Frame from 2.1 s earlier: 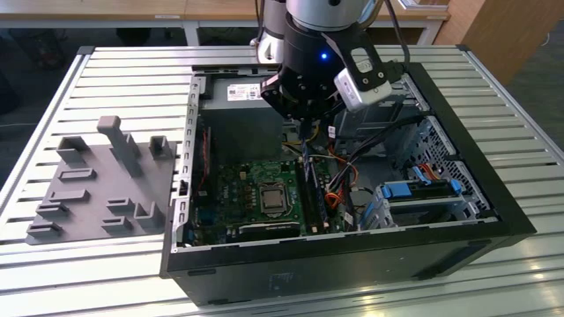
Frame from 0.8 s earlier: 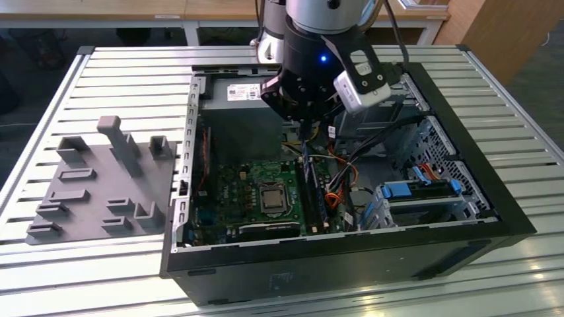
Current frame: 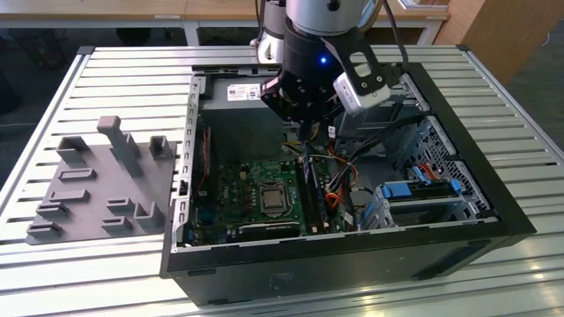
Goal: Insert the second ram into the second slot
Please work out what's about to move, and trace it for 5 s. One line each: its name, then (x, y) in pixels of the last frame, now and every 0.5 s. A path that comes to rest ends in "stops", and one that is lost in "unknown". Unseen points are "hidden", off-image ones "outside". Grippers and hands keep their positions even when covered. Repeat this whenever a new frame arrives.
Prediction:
blue RAM stick: (305, 144) (305, 144) (305, 145) (305, 145) (304, 146) (304, 147) (304, 149) (304, 151) (303, 153) stops

